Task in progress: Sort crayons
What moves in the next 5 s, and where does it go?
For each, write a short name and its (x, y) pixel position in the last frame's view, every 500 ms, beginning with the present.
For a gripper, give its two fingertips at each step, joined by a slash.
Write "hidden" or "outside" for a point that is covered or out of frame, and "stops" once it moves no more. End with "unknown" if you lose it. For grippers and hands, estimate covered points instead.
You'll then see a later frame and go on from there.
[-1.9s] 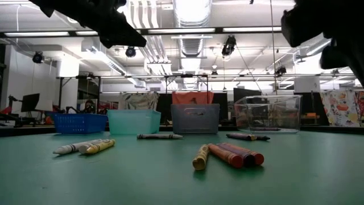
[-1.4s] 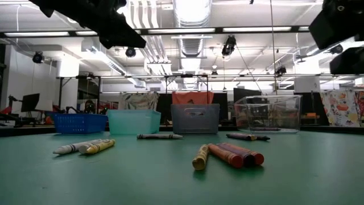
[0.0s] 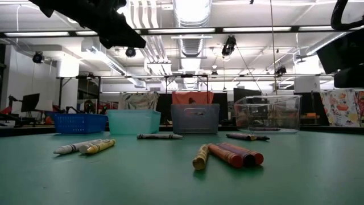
yellow crayon: hidden (314, 94) (209, 75) (181, 79) (188, 100) (195, 113) (195, 115) (195, 121) (194, 130) stops
robot's left gripper: (144, 45)/(144, 43) (144, 44)/(145, 42) (144, 41)/(145, 39) (138, 27)/(139, 25) (137, 26)/(138, 24) (136, 28)/(136, 27) (136, 28)/(136, 27) (136, 29)/(136, 27) (133, 37)/(133, 35) (122, 41)/(122, 37) (90, 57)/(91, 50)
robot's right gripper: outside (315, 95)/(315, 96) (210, 76)/(210, 76) (183, 80)/(183, 80) (193, 103)/(193, 103) (197, 115)/(197, 114) (197, 124)/(197, 124) (196, 124)/(197, 123) (193, 98)/(194, 99) (193, 53)/(193, 56) (207, 39)/(205, 43)

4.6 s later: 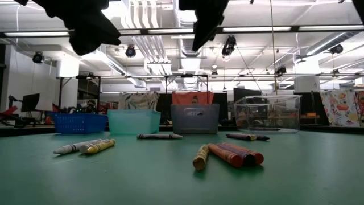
yellow crayon: hidden hidden hidden hidden hidden hidden (9, 69) (71, 11) (118, 5) (148, 16) (161, 26)
robot's left gripper: (119, 42)/(119, 37) (75, 62)/(76, 55) outside outside outside outside (8, 89)/(8, 89) outside outside (154, 3)/(154, 3) (161, 15)/(161, 15)
robot's right gripper: (196, 47)/(195, 50) (210, 41)/(207, 46) (208, 43)/(206, 48) (210, 37)/(208, 42) (215, 29)/(212, 35) (212, 26)/(209, 33) (228, 46)/(224, 51) (200, 37)/(197, 42) (172, 37)/(172, 41) (165, 36)/(166, 38) (172, 39)/(172, 42)

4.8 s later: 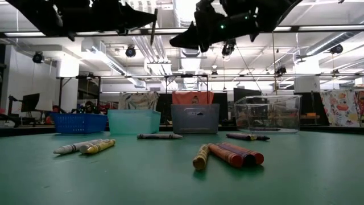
yellow crayon: (154, 27) (172, 24) (176, 36) (179, 48) (184, 77) (193, 111) (195, 129) stops
robot's left gripper: (155, 18)/(155, 18) (172, 15)/(172, 15) (175, 18)/(175, 18) (173, 26)/(173, 24) (153, 30)/(155, 27) (147, 27)/(149, 24) (149, 33)/(151, 31) (148, 43)/(150, 40) (136, 59)/(138, 54) (109, 72)/(113, 65) (27, 95)/(32, 89)
robot's right gripper: (170, 42)/(171, 44) (169, 32)/(170, 36) (169, 32)/(169, 35) (173, 44)/(173, 44) (184, 86)/(184, 86) (197, 114)/(197, 114) (195, 112)/(196, 111) (194, 95)/(196, 96) (194, 73)/(195, 76) (204, 77)/(203, 81) (194, 76)/(194, 79)

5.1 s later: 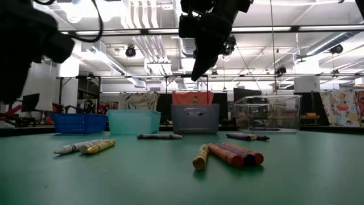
orange crayon: hidden hidden hidden hidden hidden (47, 93) (92, 79) (92, 99) (90, 116) hidden hidden
robot's left gripper: (9, 101)/(16, 97) outside outside outside outside (78, 88)/(78, 88) (102, 74)/(102, 74) (101, 93)/(101, 93) (94, 115)/(94, 115) (95, 114)/(95, 115) (94, 108)/(96, 109)
robot's right gripper: (194, 76)/(194, 79) (194, 75)/(193, 78) (193, 74)/(192, 77) (192, 73)/(191, 77) (192, 74)/(191, 77) (201, 78)/(200, 82) (205, 80)/(204, 83) (201, 78)/(200, 82) (199, 79)/(198, 82) stops

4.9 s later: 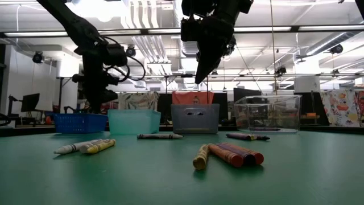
dark purple crayon: (257, 138) (257, 138) (257, 138) (257, 138) (257, 138) (257, 138) (265, 137) (265, 125) (235, 78) (236, 78) (264, 101)
robot's left gripper: (95, 109)/(96, 110) (99, 97)/(103, 99) (122, 63)/(125, 62) (126, 50)/(129, 49) (127, 52)/(130, 51) stops
robot's right gripper: (198, 79)/(198, 82) (206, 82)/(206, 85) (211, 86)/(214, 90) (262, 110)/(265, 111) (252, 127)/(256, 127) (247, 131)/(251, 131) (257, 140)/(261, 139) (263, 134)/(263, 134) (222, 71)/(223, 71) (233, 77)/(233, 77) (261, 99)/(261, 99)

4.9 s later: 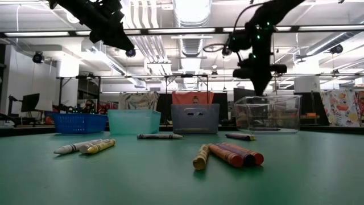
dark purple crayon: (263, 99) (267, 109) (270, 117) (270, 119) (266, 127) stops
robot's left gripper: (129, 50)/(132, 49) (129, 50)/(132, 49) (129, 50)/(132, 49) (129, 50)/(132, 49) (128, 51)/(131, 49) (130, 51)/(131, 48) (135, 53)/(133, 49) (152, 85)/(151, 83) (153, 128)/(152, 129) (154, 132)/(153, 133) (151, 135)/(149, 136)
robot's right gripper: (259, 96)/(259, 96) (262, 108)/(262, 108) (264, 117)/(264, 116) (264, 118)/(264, 118) (260, 115)/(265, 115) (244, 89)/(248, 89) (235, 67)/(237, 68) (228, 65)/(230, 65) (231, 72)/(232, 72) stops

